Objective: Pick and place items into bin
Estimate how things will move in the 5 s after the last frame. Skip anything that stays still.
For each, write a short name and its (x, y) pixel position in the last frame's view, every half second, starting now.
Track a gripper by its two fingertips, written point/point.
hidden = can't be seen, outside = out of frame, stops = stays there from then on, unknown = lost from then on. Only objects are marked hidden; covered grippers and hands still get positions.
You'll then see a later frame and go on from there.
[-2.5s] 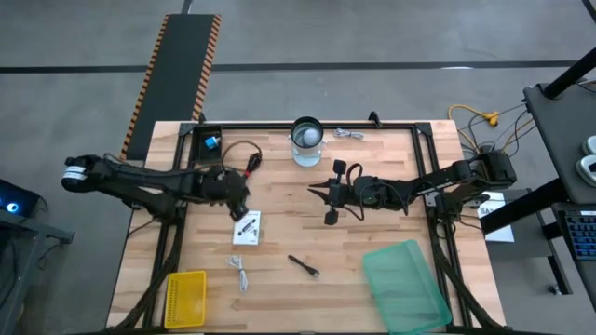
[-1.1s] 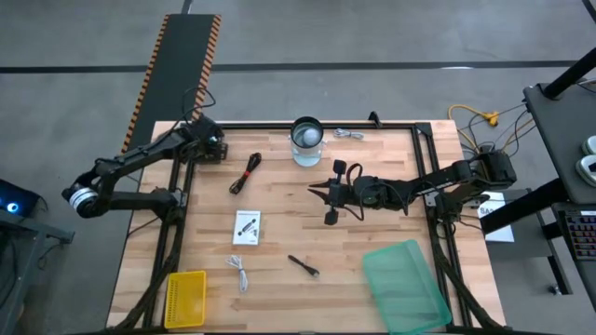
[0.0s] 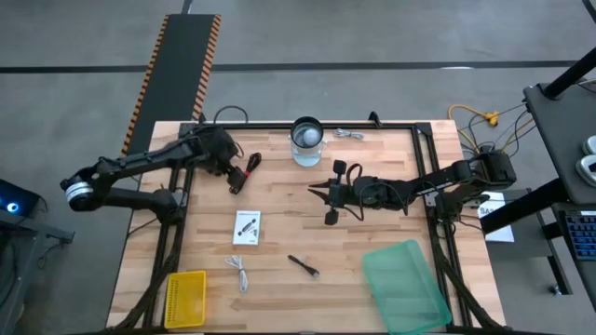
black cable bundle with red tie: (246, 173) (246, 173) (246, 173) (246, 173) (264, 180) (272, 190) (280, 192) (283, 195) (284, 197) (294, 197) (319, 206)
robot's left gripper: (233, 165)/(241, 173) (229, 179)/(238, 187) (232, 182)/(241, 189) (234, 185)/(237, 188) (247, 187)/(247, 187) (249, 191)/(249, 191) (256, 193)/(256, 193) (257, 197)/(257, 197) (258, 197)/(258, 197) (263, 191)/(260, 197) (267, 182)/(263, 194)
robot's right gripper: (308, 188)/(308, 187) (308, 188)/(308, 187) (308, 188)/(308, 187) (308, 188)/(308, 187) (307, 187)/(307, 186) (306, 199)/(306, 193) (299, 203)/(298, 189) (298, 193)/(297, 182) (301, 190)/(300, 186) (307, 187)/(307, 187) (340, 204)/(340, 204)

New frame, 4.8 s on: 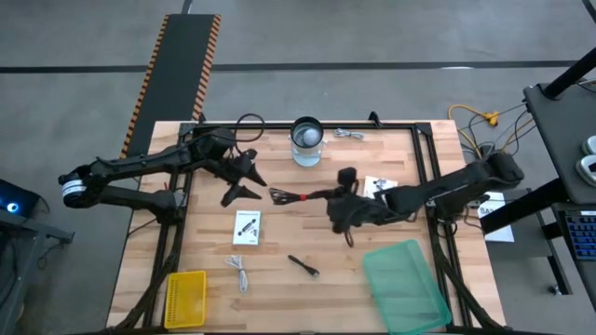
black cable bundle with red tie: (301, 196) (345, 222) (392, 249) (412, 271) (409, 280) (405, 289) stops
robot's right gripper: (323, 192)/(323, 192) (363, 225)/(363, 225) (415, 255)/(415, 254) (441, 280)/(442, 279) (435, 283)/(440, 280) (377, 235)/(379, 230) (366, 206)/(367, 203) (380, 182)/(383, 176) (382, 175)/(384, 170) (382, 183)/(383, 179) (381, 181)/(381, 179)

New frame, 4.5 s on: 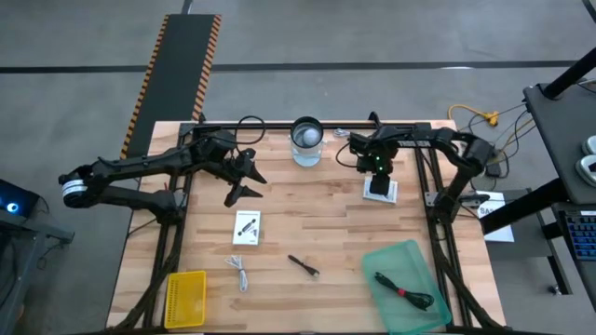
white product box: (380, 190) (379, 189) (380, 191) (370, 188) (338, 182) (315, 159) (306, 154) (306, 151) (295, 158) (281, 169) (268, 186)
robot's left gripper: (266, 182)/(263, 194) (266, 182)/(263, 194) (266, 182)/(263, 194) (266, 182)/(263, 194) (266, 182)/(263, 193) (276, 171)/(272, 185) (292, 158)/(293, 172) (299, 148)/(301, 161) (298, 153)/(299, 155) (268, 172)/(269, 173) (258, 189)/(258, 190)
robot's right gripper: (382, 183)/(383, 179) (381, 181)/(381, 179) (383, 183)/(383, 183) (375, 181)/(375, 181) (344, 175)/(344, 175) (327, 154)/(327, 154) (317, 148)/(317, 148) (319, 146)/(319, 146) (316, 152)/(316, 152) (318, 153)/(318, 153) (314, 167)/(314, 166)

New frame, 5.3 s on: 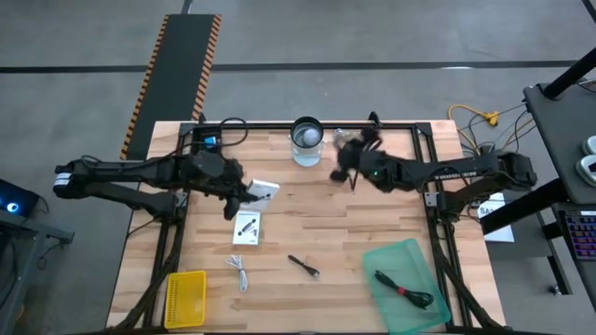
white product box: (260, 195) (255, 201) (237, 221) (216, 256) (195, 291) (179, 296) (179, 298) (177, 299) (180, 300) stops
robot's left gripper: (257, 194)/(257, 195) (251, 199)/(252, 201) (236, 220)/(236, 220) (218, 257)/(219, 257) (196, 284)/(198, 284) (183, 289)/(184, 289) (181, 293)/(183, 293) (180, 293)/(183, 293) (177, 291)/(186, 295) (170, 285)/(184, 292) (222, 232)/(234, 239)
robot's right gripper: (335, 139)/(337, 135) (373, 125)/(381, 120) (343, 131)/(349, 124) (333, 152)/(338, 143) (333, 156)/(337, 148) stops

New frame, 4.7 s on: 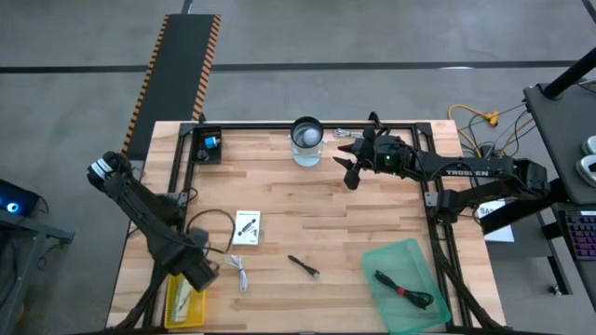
white product box: (247, 228) (247, 228) (247, 228) (247, 228) (248, 226) (251, 225) (248, 227) (249, 232) (245, 245) (233, 265) (216, 290)
robot's left gripper: (184, 263)/(197, 271) (233, 223)/(246, 228) (255, 230)/(268, 234) (255, 232)/(268, 235) (260, 229)/(273, 231) (262, 229)/(275, 231) (258, 232)/(264, 234) (256, 241)/(256, 241) (263, 246)/(263, 246) (239, 277)/(239, 277) (223, 303)/(223, 303)

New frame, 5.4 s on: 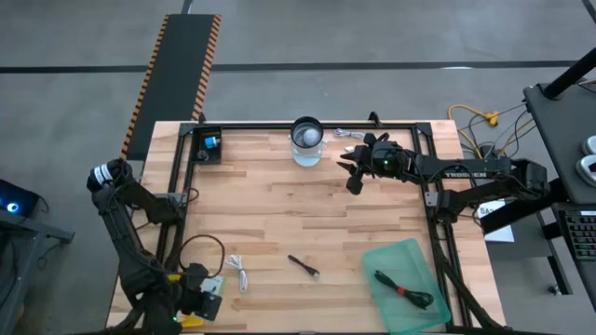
white product box: (206, 297) (210, 281) (240, 270) (251, 255) (264, 241) (274, 243) (278, 244) (278, 244) (278, 238) (277, 226) (276, 214)
robot's left gripper: (216, 309)/(216, 309) (217, 300)/(217, 300) (236, 292)/(236, 292) (249, 278)/(249, 278) (259, 263)/(259, 263) (269, 260)/(269, 260) (272, 259)/(272, 259) (273, 259)/(273, 259) (271, 255)/(271, 261) (273, 220)/(275, 233) (269, 207)/(274, 218)
robot's right gripper: (337, 162)/(339, 158) (337, 162)/(339, 158) (337, 162)/(339, 158) (331, 206)/(329, 201) (319, 236)/(316, 227) (295, 243)/(291, 235) (290, 245)/(283, 238) (289, 243)/(287, 241) (290, 239)/(289, 238) (287, 214)/(286, 213) (284, 210)/(284, 208)

